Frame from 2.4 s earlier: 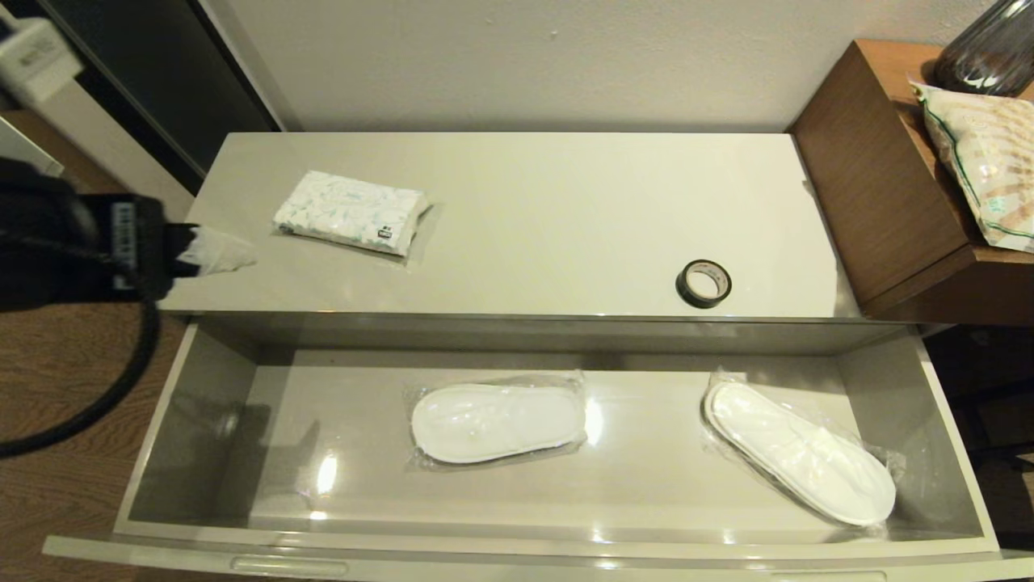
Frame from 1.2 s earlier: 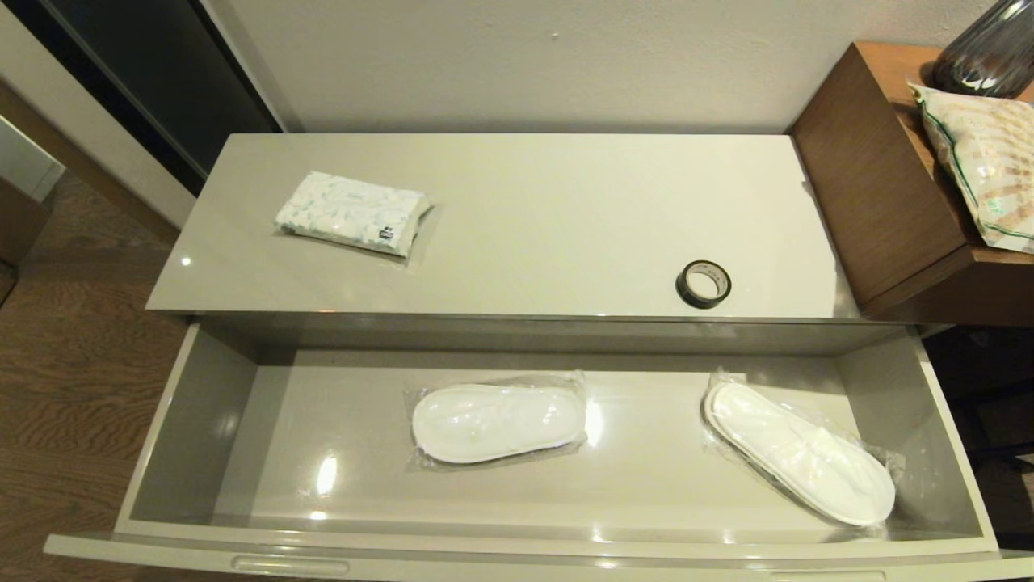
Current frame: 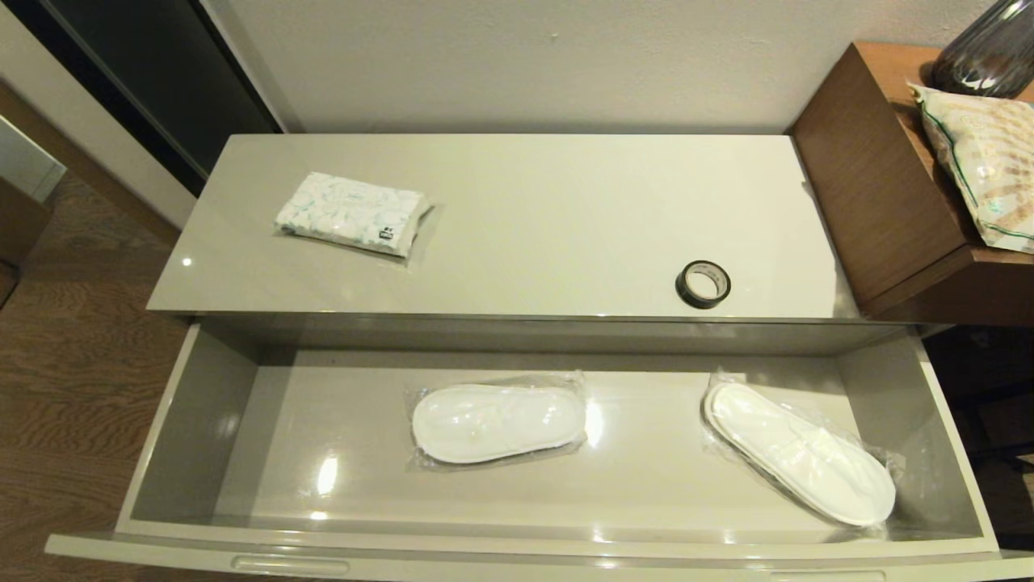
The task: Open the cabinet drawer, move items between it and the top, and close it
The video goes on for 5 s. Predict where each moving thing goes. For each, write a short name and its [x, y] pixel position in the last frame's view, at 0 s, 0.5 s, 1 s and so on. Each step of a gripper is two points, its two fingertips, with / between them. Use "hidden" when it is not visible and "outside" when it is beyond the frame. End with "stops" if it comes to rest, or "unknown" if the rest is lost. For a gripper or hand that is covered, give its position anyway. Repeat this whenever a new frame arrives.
patterned tissue pack: [352, 213] [352, 213] [352, 213] [352, 213] [352, 213] [352, 213] [352, 213] [352, 213] [351, 215] [350, 217] [345, 242]
robot's left gripper: outside outside outside outside outside outside [263, 190]/[287, 182] [323, 246]/[369, 221] [326, 271]/[372, 246] [348, 263]/[375, 246] [345, 276]/[374, 259]

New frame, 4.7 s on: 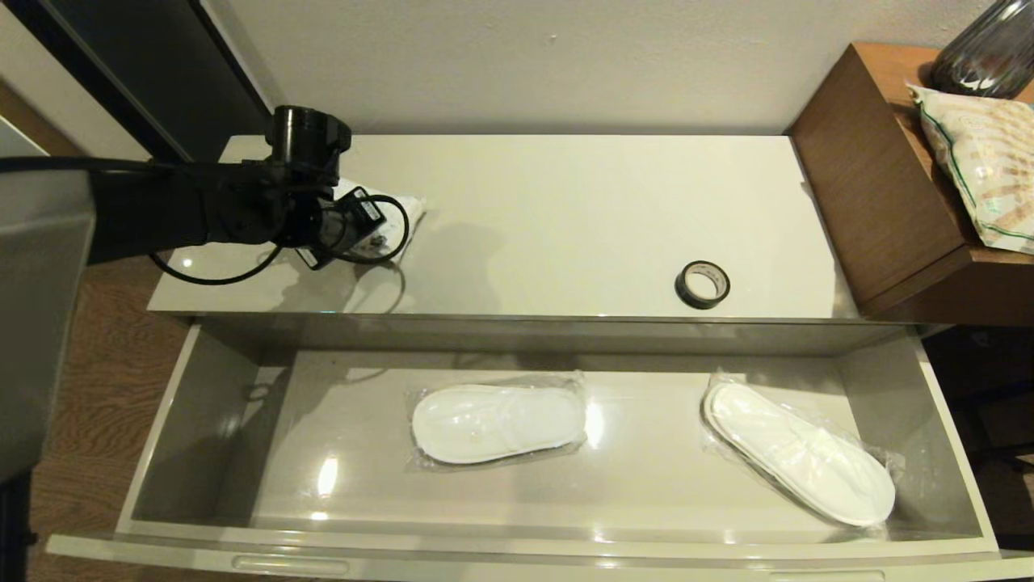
patterned tissue pack: [349, 218] [341, 262] [313, 285] [269, 440] [328, 451] [364, 469] [396, 483] [397, 464] [384, 446] [374, 429] [385, 440]
robot's left gripper: [351, 266]/[378, 249] [342, 289]/[355, 281] [299, 316]/[315, 307] [251, 482]/[270, 474] [324, 472]/[339, 466] [374, 500]/[389, 497] [395, 470]/[407, 467] [400, 459]/[411, 457] [395, 445]/[406, 443] [360, 438]/[373, 436] [392, 435]/[403, 433]

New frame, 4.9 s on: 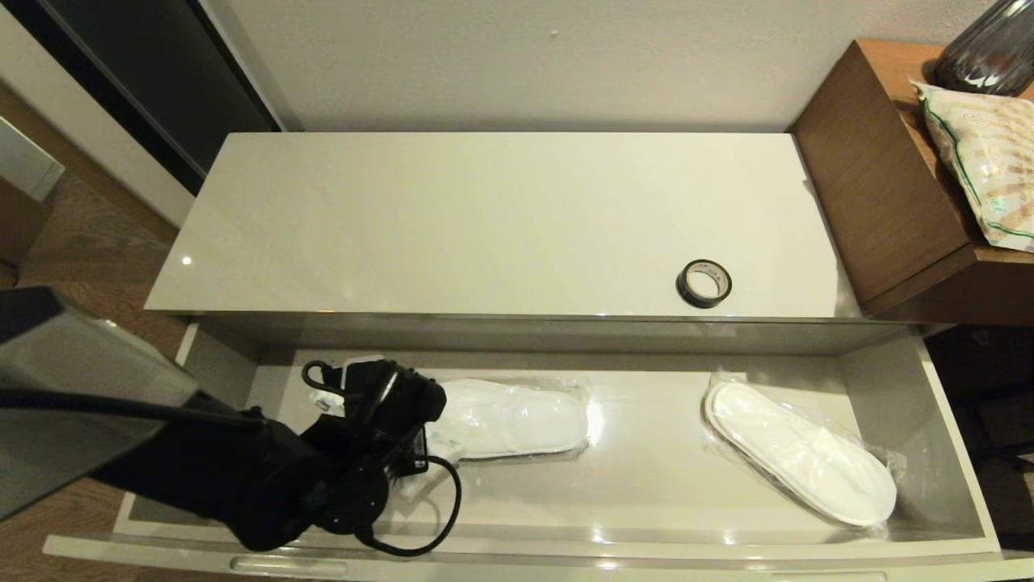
robot's left gripper: [376, 444]/[388, 442] [378, 441]/[416, 436] [339, 416]/[409, 406] [20, 459]/[90, 451] outside outside outside outside stops

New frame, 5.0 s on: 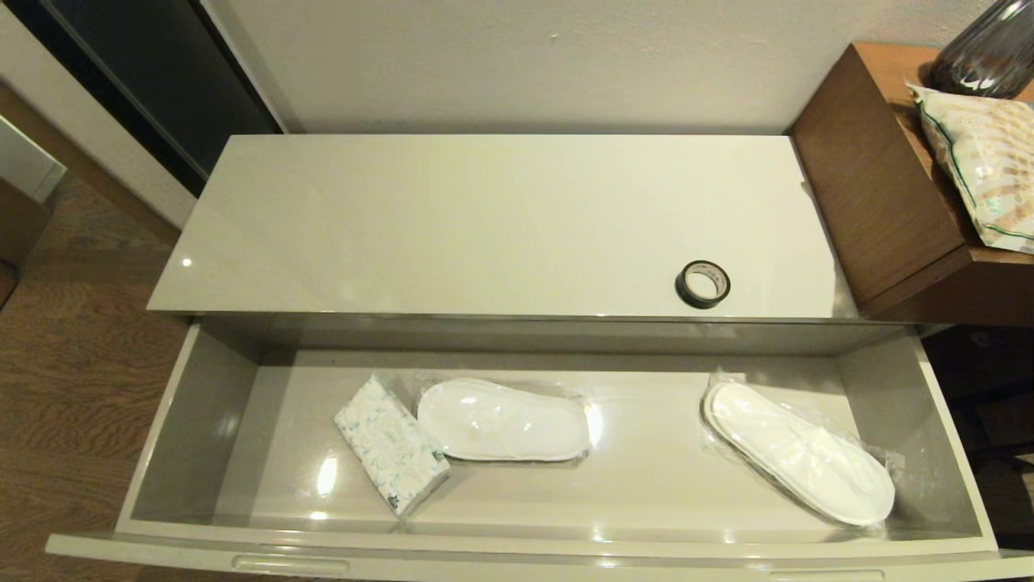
black tape roll: [703, 283] [703, 283] [703, 283] [703, 283] [703, 283] [698, 281] [693, 278] [685, 276] [670, 273] stops
robot's right gripper: outside [871, 436]/[873, 434] outside [919, 337]/[921, 338] [774, 298]/[776, 299] [733, 278]/[735, 278] [718, 288]/[719, 289] [700, 289]/[728, 301] [688, 280]/[739, 300] [681, 256]/[742, 282] [665, 273]/[729, 299]

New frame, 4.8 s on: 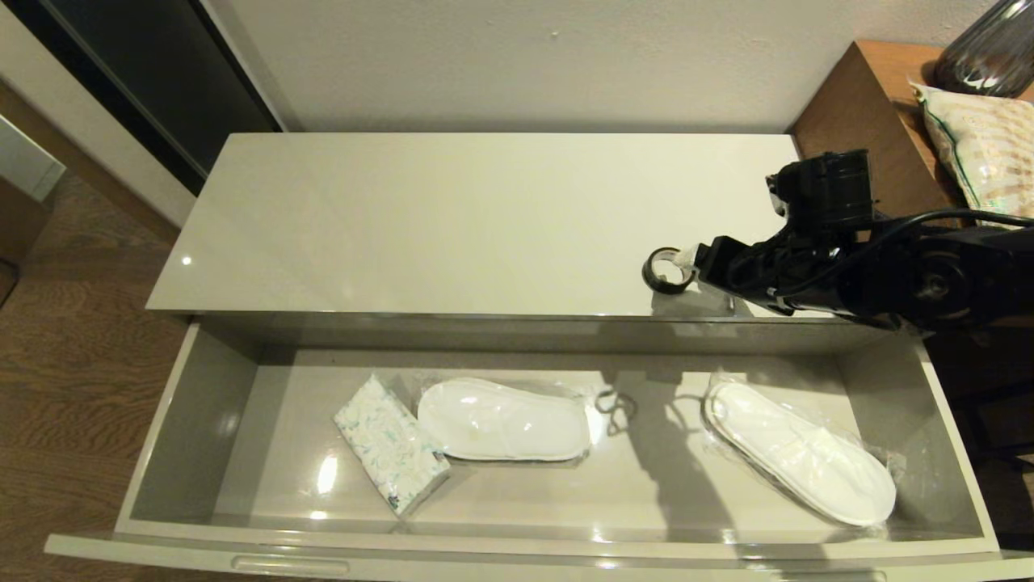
black tape roll: [667, 270] [667, 270] [667, 270] [672, 277] [681, 283] [706, 304] [742, 337] [770, 379] hidden hidden hidden
robot's right gripper: [671, 263]/[735, 289] [668, 273]/[733, 297] [671, 288]/[742, 304] [676, 297]/[715, 304] [695, 298]/[700, 299] [720, 297]/[726, 298] [750, 314]/[757, 313] [790, 375]/[796, 372] [784, 402]/[790, 400] [741, 404]/[746, 401] [713, 359]/[718, 357]

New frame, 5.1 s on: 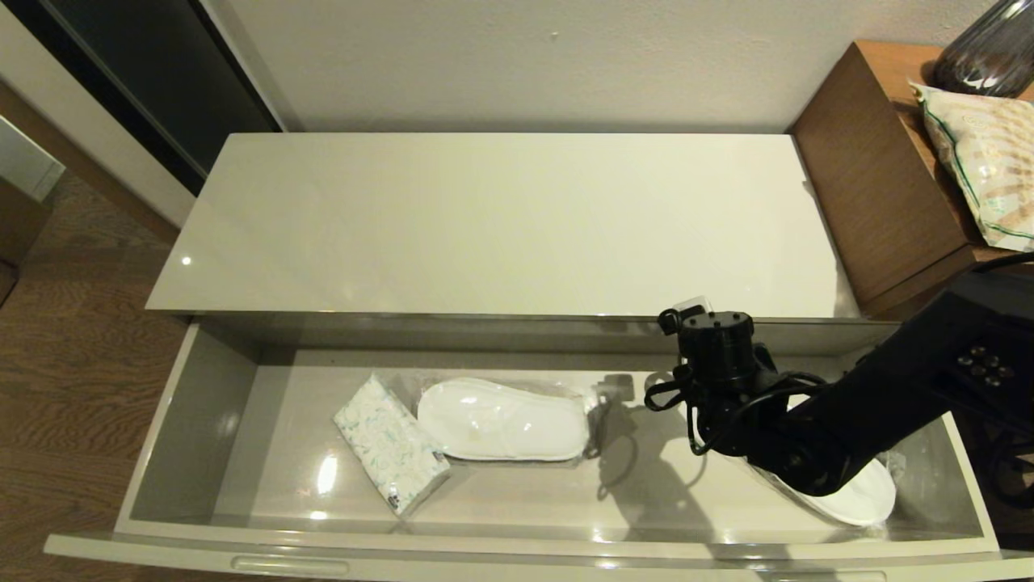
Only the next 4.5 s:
robot's right gripper: [714, 354]/[719, 352] [724, 378]/[729, 377] [720, 382]/[724, 380] [706, 373]/[709, 371] [689, 366]/[692, 363] [675, 332]/[676, 328] [675, 333]/[676, 330] [692, 349]/[692, 345] [694, 364]/[695, 360] [696, 363]/[696, 359]

